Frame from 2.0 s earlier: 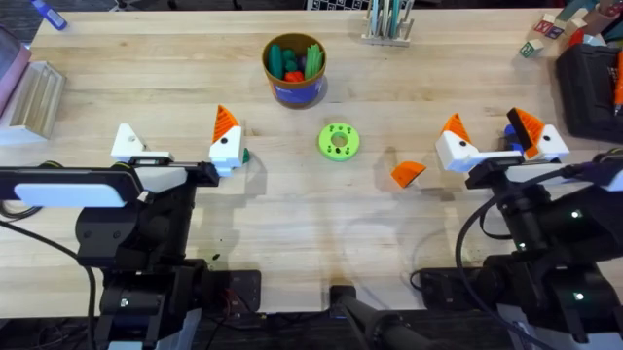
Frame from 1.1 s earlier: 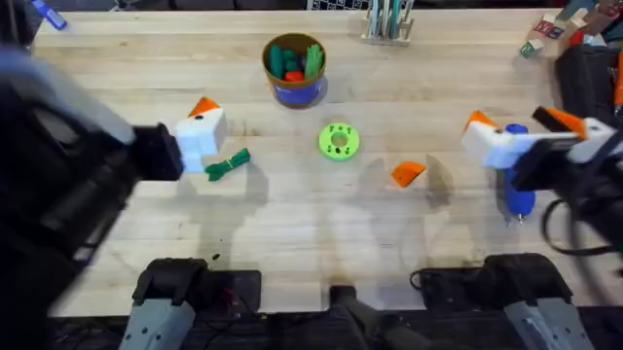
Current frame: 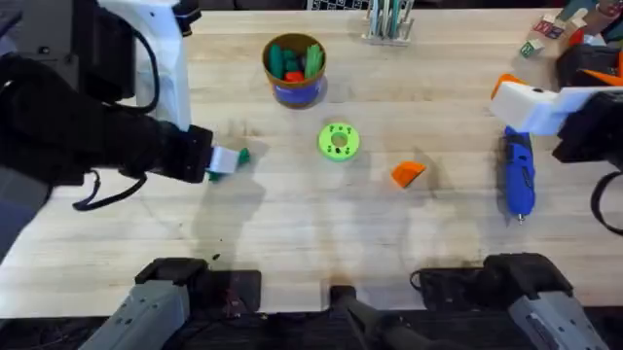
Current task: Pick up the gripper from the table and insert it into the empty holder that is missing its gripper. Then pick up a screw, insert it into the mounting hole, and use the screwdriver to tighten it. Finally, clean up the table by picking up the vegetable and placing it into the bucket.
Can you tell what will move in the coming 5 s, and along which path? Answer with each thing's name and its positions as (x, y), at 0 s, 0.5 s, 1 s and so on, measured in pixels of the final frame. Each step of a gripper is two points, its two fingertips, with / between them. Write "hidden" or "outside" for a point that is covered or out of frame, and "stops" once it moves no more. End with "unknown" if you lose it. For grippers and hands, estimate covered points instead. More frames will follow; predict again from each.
left gripper: (151, 141)/(226, 158) (97, 58)/(239, 96) (106, 47)/(256, 94) (130, 59)/(262, 90) (180, 102)/(278, 123) (201, 119)/(285, 137) (202, 119)/(286, 138) (212, 121)/(294, 149) (234, 128)/(309, 171) (242, 131)/(314, 180) (242, 131)/(314, 180)
right gripper: (503, 75)/(577, 71) (503, 75)/(577, 70) (503, 75)/(577, 70) (503, 75)/(577, 70) (503, 75)/(577, 70) (503, 75)/(577, 70) (499, 80)/(573, 74) (472, 105)/(543, 91) (419, 150)/(482, 117) (396, 176)/(438, 146) (392, 151)/(413, 134)

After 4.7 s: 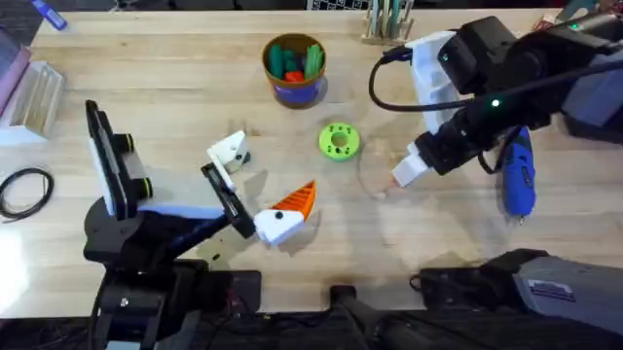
orange gripper finger: hidden hidden (372, 95) (306, 123) (273, 137) (267, 144) (258, 146) (250, 146) stops
left gripper: (242, 131)/(314, 180) (242, 131)/(314, 180) (242, 131)/(314, 180) (242, 131)/(314, 180) (242, 131)/(314, 180) (242, 131)/(314, 179) (237, 130)/(311, 174) (235, 129)/(310, 173) (240, 130)/(311, 175) (257, 133)/(311, 175) (274, 136)/(311, 175)
right gripper: (394, 182)/(425, 158) (390, 130)/(405, 118) (370, 98)/(374, 96) (313, 123)/(321, 127) (283, 135)/(292, 141) (277, 141)/(286, 147) (268, 140)/(278, 148) (258, 137)/(268, 147) (248, 136)/(260, 148) (243, 132)/(263, 147) (237, 128)/(266, 147)

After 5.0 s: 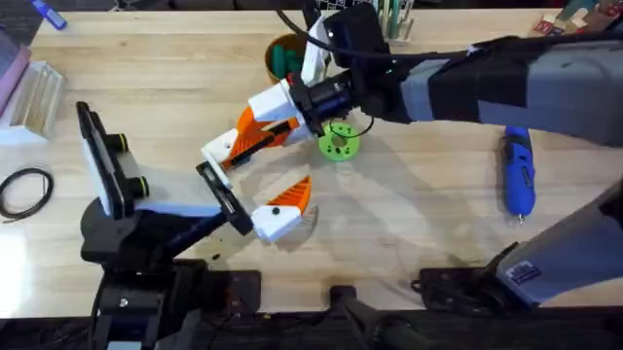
orange gripper finger: (246, 147) (251, 150) (257, 153) stops
left gripper: (274, 136)/(311, 175) (279, 141)/(314, 183) (285, 145)/(317, 190) (290, 149)/(319, 196) stops
right gripper: (237, 128)/(266, 147) (271, 137)/(293, 146) (305, 146)/(321, 145) (332, 153)/(343, 144) (332, 153)/(343, 145) (333, 154)/(343, 146) (337, 151)/(342, 147) (347, 138)/(351, 135) (306, 120)/(311, 117) (268, 128)/(273, 125) (241, 155)/(245, 151)

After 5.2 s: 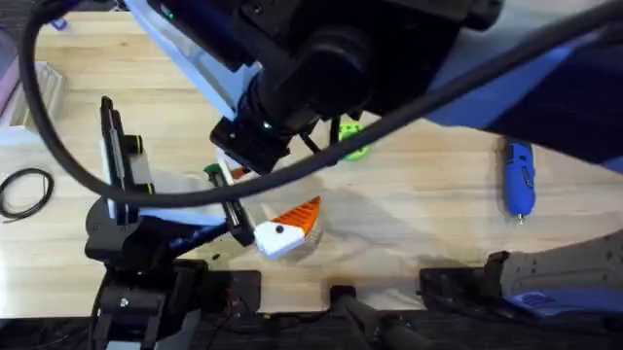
orange gripper finger: (261, 156) (261, 156) (261, 156) hidden (262, 157) (262, 157) (262, 157) (271, 168) (278, 177) stops
small black screw: hidden hidden hidden hidden (242, 154) (242, 154) (242, 154) (249, 167) (254, 178) stops
left gripper: (290, 149)/(319, 196) (290, 149)/(319, 196) (290, 149)/(319, 196) (291, 150)/(320, 197) (291, 151)/(320, 197) (291, 151)/(320, 197) (291, 151)/(319, 196) (298, 162)/(311, 184) (304, 171)/(305, 174) stops
right gripper: (241, 156)/(245, 152) (241, 156)/(245, 152) (240, 157)/(246, 152) (242, 150)/(284, 116) (318, 105)/(373, 50) (361, 154)/(403, 103) (404, 203)/(433, 156) (401, 186)/(436, 144) (405, 169)/(450, 136) (432, 152)/(510, 142) (453, 152)/(526, 145)

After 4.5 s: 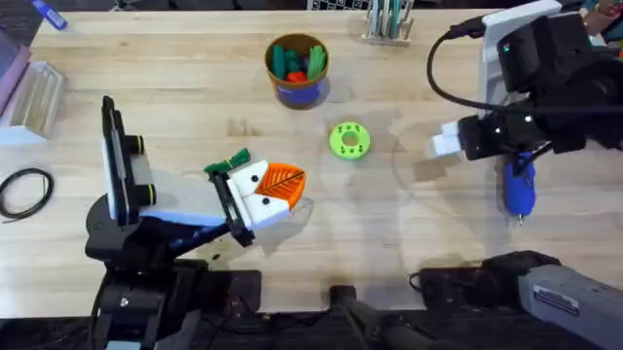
blue electric screwdriver: (519, 171) (519, 171) (519, 171) (517, 171) (512, 170) (484, 132) (441, 68) (364, 36) (275, 56) (251, 73) (244, 77)
right gripper: (432, 152)/(510, 142) (453, 152)/(526, 145) (473, 153)/(542, 148) (488, 153)/(546, 151) (493, 151)/(533, 153) (474, 110)/(503, 112) (439, 41)/(462, 42) (358, 0)/(375, 0) (249, 16)/(271, 4) (217, 45)/(252, 14) (209, 54)/(243, 24)

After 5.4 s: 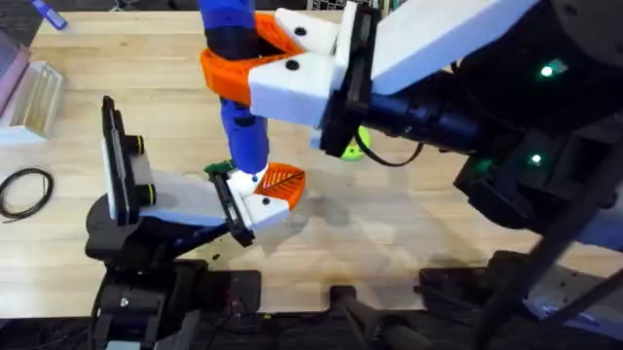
blue electric screwdriver: (240, 81) (235, 86) (234, 86) (245, 66) (313, 44) (400, 67) (428, 87) (444, 99) stops
left gripper: (304, 171)/(305, 174) (304, 171)/(305, 174) (304, 171)/(305, 174) (303, 171)/(304, 174) (303, 170)/(304, 173) (302, 170)/(304, 174) (301, 168)/(306, 175) (281, 161)/(300, 172) (233, 146)/(281, 160) (185, 131)/(263, 149) (191, 143)/(257, 170)
right gripper: (202, 58)/(237, 27) (200, 65)/(233, 35) (198, 66)/(231, 36) (214, 40)/(243, 22) (293, 25)/(313, 17) (383, 74)/(397, 46) (402, 103)/(410, 57) (409, 114)/(419, 60) (396, 102)/(423, 48) (384, 89)/(427, 37) (379, 84)/(428, 32)

